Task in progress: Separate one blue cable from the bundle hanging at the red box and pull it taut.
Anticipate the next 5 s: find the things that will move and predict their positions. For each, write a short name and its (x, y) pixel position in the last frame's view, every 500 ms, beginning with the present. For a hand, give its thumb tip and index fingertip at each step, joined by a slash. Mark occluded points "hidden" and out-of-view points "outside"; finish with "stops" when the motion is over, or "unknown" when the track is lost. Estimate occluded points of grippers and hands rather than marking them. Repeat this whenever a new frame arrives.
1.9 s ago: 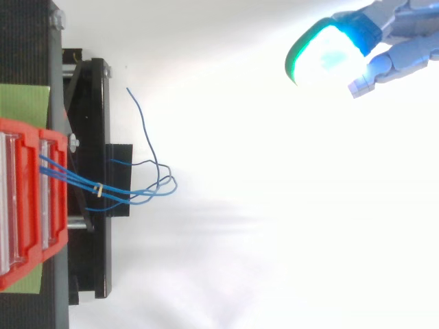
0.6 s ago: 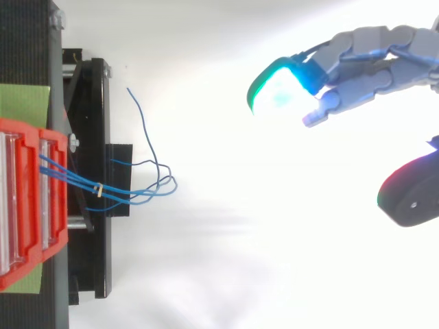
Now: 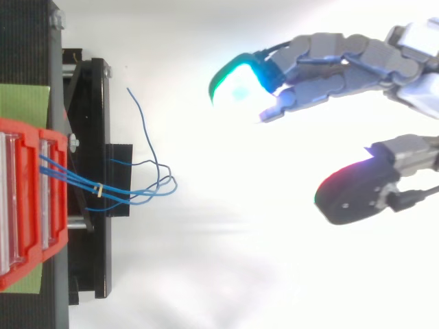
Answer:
blue cable: (127, 192) (127, 192) (127, 192) (127, 192) (128, 194) (129, 202) (131, 219) (133, 233) (134, 241) (141, 237) (141, 229)
blue cable: (124, 194) (124, 194) (124, 194) (124, 194) (125, 198) (125, 208) (126, 224) (129, 237) (131, 244) (140, 243) (140, 239)
blue cable: (124, 174) (124, 174) (124, 174) (124, 174) (125, 177) (128, 188) (132, 208) (137, 221) (139, 225) (145, 224) (143, 221)
small yellowish cable tie: (99, 190) (99, 190) (99, 190) (99, 190) (99, 191) (99, 197) (98, 209) (106, 226) (118, 240) (136, 241) (143, 239)
five-fingered robot hand: (314, 199)/(221, 114) (262, 206)/(187, 125) (203, 219)/(149, 152) (172, 224)/(126, 167) (161, 251)/(117, 194) (152, 271)/(104, 212) (145, 288)/(96, 228) (140, 290)/(103, 247) (139, 282)/(119, 262) (152, 285)/(133, 265) (142, 273)/(138, 263)

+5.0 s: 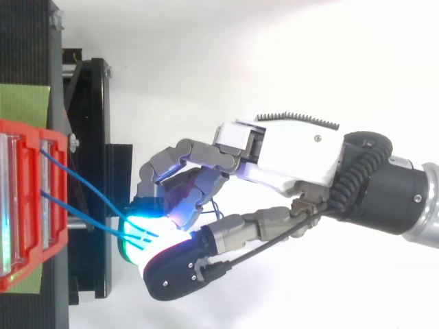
blue cable: (141, 229) (144, 219) (146, 209) (149, 199) (150, 194) (152, 192) (153, 187) (154, 175) (154, 175) (155, 166) (156, 162)
blue cable: (140, 239) (142, 230) (144, 221) (146, 212) (147, 205) (149, 200) (150, 195) (150, 182) (151, 184) (152, 177) (153, 174)
blue cable: (143, 221) (137, 215) (132, 208) (126, 202) (126, 200) (124, 200) (121, 199) (120, 198) (119, 197) stops
small yellowish cable tie: (143, 239) (148, 230) (153, 221) (158, 212) (156, 203) (155, 198) (156, 193) (157, 182) (158, 182) (159, 175) (160, 172)
five-fingered robot hand: (142, 273)/(138, 263) (142, 266)/(142, 255) (143, 258)/(145, 246) (143, 250)/(149, 237) (141, 233)/(148, 228) (140, 224)/(147, 222) (144, 227)/(148, 216) (145, 206)/(150, 205) (143, 208)/(152, 203) (167, 231)/(160, 200) (164, 215)/(163, 191)

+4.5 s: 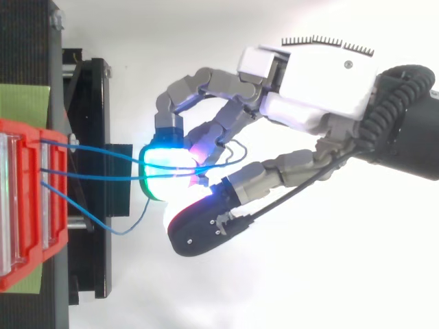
blue cable: (155, 166) (156, 162) (158, 158) (158, 154) (159, 150) (160, 147) (160, 141) (160, 136) (160, 135) (159, 137) (159, 138)
blue cable: (152, 177) (153, 174) (153, 172) (154, 167) (154, 161) (154, 159) (154, 155) (154, 150) (154, 150) (154, 153) (154, 156)
small yellowish cable tie: (159, 175) (160, 172) (160, 170) (161, 164) (161, 158) (160, 156) (160, 153) (160, 149) (160, 149) (160, 151) (160, 154)
five-fingered robot hand: (167, 231)/(160, 200) (164, 215)/(163, 191) (160, 198)/(166, 183) (160, 190)/(167, 178) (159, 183)/(167, 176) (155, 167)/(168, 171) (158, 167)/(168, 166) (161, 167)/(169, 161) (165, 175)/(170, 161) (170, 188)/(170, 164) (175, 202)/(171, 168)

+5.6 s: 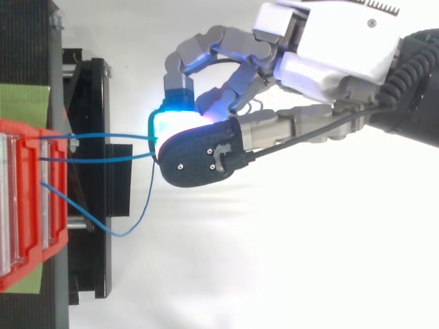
blue cable: (160, 138) (160, 139) (160, 139) (159, 142) (158, 154) (158, 156) (159, 155) (159, 157) (160, 155) (160, 151) (160, 151)
blue cable: (154, 154) (154, 156) (154, 164) (152, 168) (152, 161) (153, 162) (154, 164) (154, 165) (154, 164) (154, 159) (154, 164)
small yellowish cable tie: (160, 151) (160, 154) (162, 162) (163, 167) (162, 161) (163, 162) (164, 163) (161, 164) (158, 165) (154, 161) (156, 165)
five-fingered robot hand: (158, 158)/(170, 164) (158, 161)/(170, 163) (165, 181)/(169, 166) (179, 212)/(163, 167) (154, 128)/(163, 157) (159, 147)/(163, 157) (168, 179)/(164, 157) (167, 181)/(162, 163) (166, 184)/(162, 167) (163, 181)/(162, 168) (165, 192)/(157, 165)

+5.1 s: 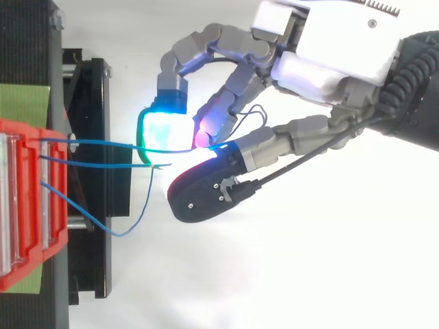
blue cable: (160, 151) (160, 154) (160, 156) (160, 158) (160, 161) (159, 162) (160, 161) (161, 159) (163, 157) stops
blue cable: (154, 166) (154, 167) (154, 169) (154, 172) (153, 177) (153, 178) (153, 176) (154, 177) (156, 179) stops
small yellowish cable tie: (156, 166) (152, 168) (153, 171) (153, 173) (155, 178) (156, 179) (157, 177) (160, 177) (164, 176) (167, 175) (162, 172)
five-fingered robot hand: (166, 195)/(156, 164) (159, 180)/(156, 169) (159, 186)/(156, 172) (160, 193)/(157, 175) (162, 201)/(157, 178) (172, 216)/(156, 178) (171, 207)/(159, 178) (171, 193)/(166, 178) (177, 186)/(174, 177) (182, 179)/(182, 177) (179, 180)/(181, 177)

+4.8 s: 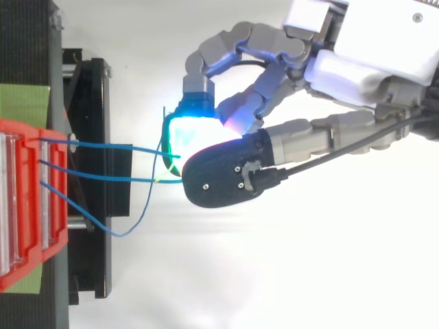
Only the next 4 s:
blue cable: (166, 154) (167, 158) (167, 153) (167, 159) (166, 158) (167, 160) (167, 165) stops
blue cable: (159, 181) (159, 180) (147, 164) (136, 132) stops
blue cable: (119, 194) (119, 194) (119, 194) (122, 184) (118, 186) stops
small yellowish cable tie: (165, 174) (157, 170) (145, 163) (138, 125) (133, 126) stops
five-fingered robot hand: (181, 178)/(183, 177) (176, 183)/(178, 178) (171, 178)/(165, 171) (171, 186)/(167, 177) (165, 184)/(160, 176) (176, 181)/(164, 179) (172, 183)/(162, 183) stops

